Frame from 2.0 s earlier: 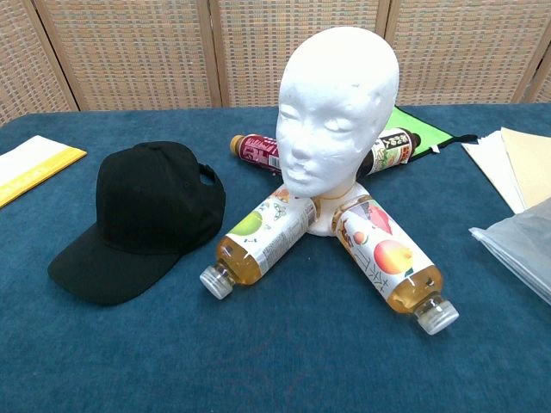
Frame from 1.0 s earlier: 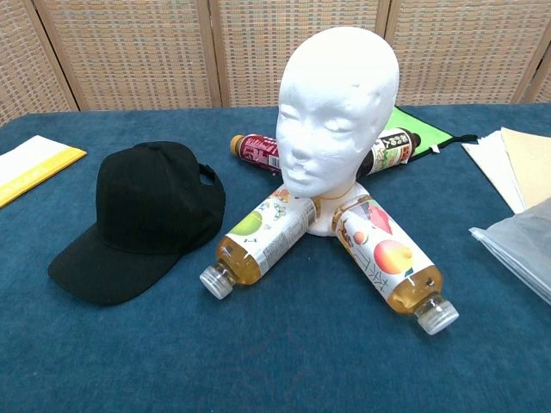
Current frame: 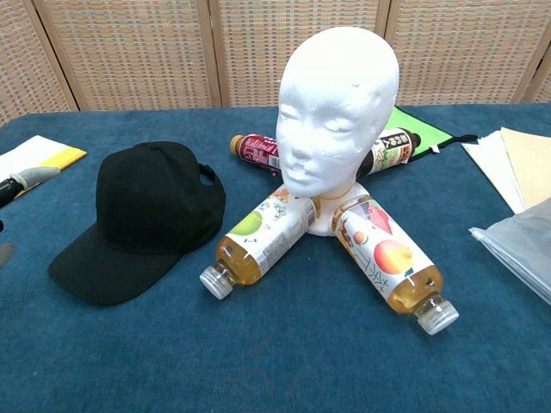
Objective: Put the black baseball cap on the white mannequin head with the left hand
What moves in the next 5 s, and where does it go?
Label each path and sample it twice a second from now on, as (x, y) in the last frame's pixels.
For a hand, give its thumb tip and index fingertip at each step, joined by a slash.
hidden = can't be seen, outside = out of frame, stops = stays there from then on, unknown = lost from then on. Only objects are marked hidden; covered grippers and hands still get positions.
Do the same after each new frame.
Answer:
black baseball cap: (140, 222) (140, 222) (140, 222) (140, 222) (141, 222) (147, 220) (149, 216) (145, 204) (126, 165) (100, 95) (99, 0)
left robot hand: (11, 246)/(59, 171) (36, 284)/(90, 220) (39, 287)/(91, 222) (44, 288)/(95, 220) (53, 287)/(101, 221) (73, 278)/(116, 222) (82, 265)/(113, 230) (79, 243)/(101, 221) (59, 198)/(79, 178) (29, 132)/(49, 110) (22, 4)/(39, 0)

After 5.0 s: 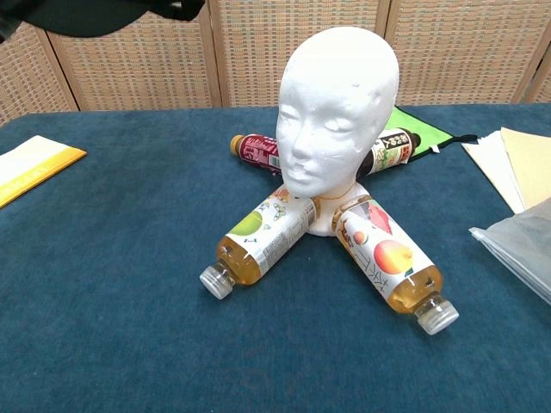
black baseball cap: (99, 0) hidden (357, 2) (376, 11) (361, 20) (366, 24) (373, 28) (372, 28) (369, 30) (363, 38) (352, 49)
left robot hand: (22, 4)/(39, 0) outside (280, 0)/(297, 0) (309, 10)/(327, 0) (307, 30)/(324, 7) (315, 39)/(332, 18) (323, 46)/(338, 25) (321, 52)/(337, 31) (318, 53)/(334, 33) (312, 55)/(334, 30) (303, 66)/(333, 31)

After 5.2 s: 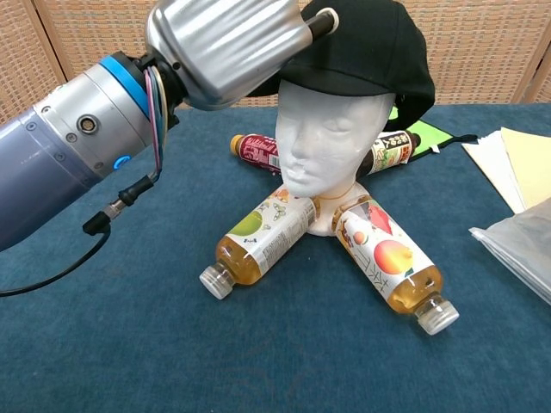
black baseball cap: (347, 53) (339, 74) (333, 92) (330, 88) (332, 83) (335, 82) (337, 79) (335, 73) (329, 70) (322, 71) (320, 74)
left robot hand: (298, 73)/(331, 33) (284, 85)/(317, 47) (273, 91)/(301, 58) (268, 81)/(292, 50) (262, 70)/(277, 45) (260, 68)/(270, 47) (260, 62)/(267, 41) (254, 61)/(257, 40) (244, 70)/(245, 50) (235, 83)/(236, 64) (229, 91)/(237, 68)

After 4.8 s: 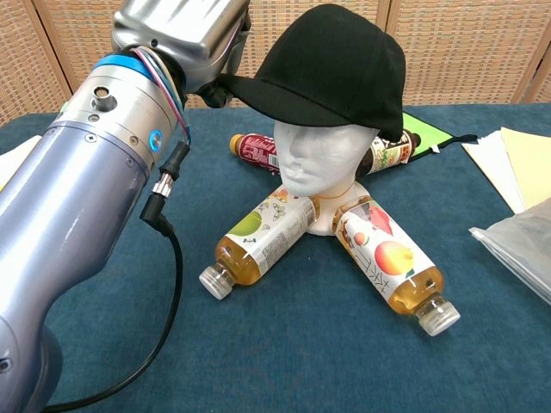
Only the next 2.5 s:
left robot hand: (231, 92)/(232, 74) (226, 90)/(244, 59) (209, 132)/(257, 45) (175, 137)/(237, 13) (86, 109)/(132, 1) (14, 67)/(56, 0)

